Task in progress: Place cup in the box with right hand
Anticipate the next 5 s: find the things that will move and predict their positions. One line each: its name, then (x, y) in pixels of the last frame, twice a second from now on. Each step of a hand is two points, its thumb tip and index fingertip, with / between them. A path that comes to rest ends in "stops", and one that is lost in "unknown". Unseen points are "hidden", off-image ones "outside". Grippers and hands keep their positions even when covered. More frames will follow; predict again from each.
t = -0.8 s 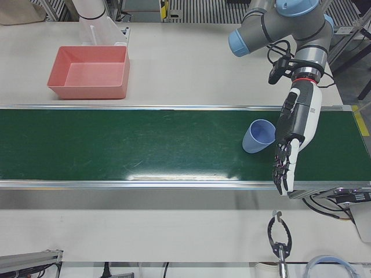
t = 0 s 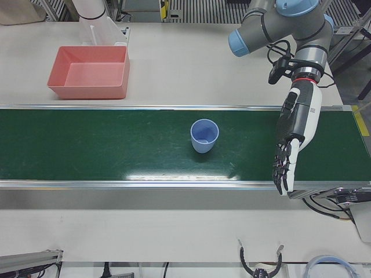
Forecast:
blue plastic cup: (204, 136) (170, 136) (137, 135) (106, 135) (75, 135) (46, 135) (20, 136) (0, 136) hidden hidden hidden

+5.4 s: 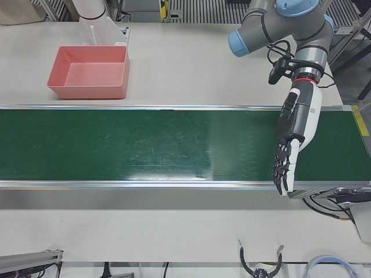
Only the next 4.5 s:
blue plastic cup: hidden hidden hidden (6, 56) (35, 59) (69, 63) (102, 66) (104, 65) (106, 63) (107, 62)
left robot hand: outside outside outside (9, 42)/(4, 67) (15, 37)/(10, 64) (22, 30)/(16, 62) (29, 23)/(22, 59) outside outside outside

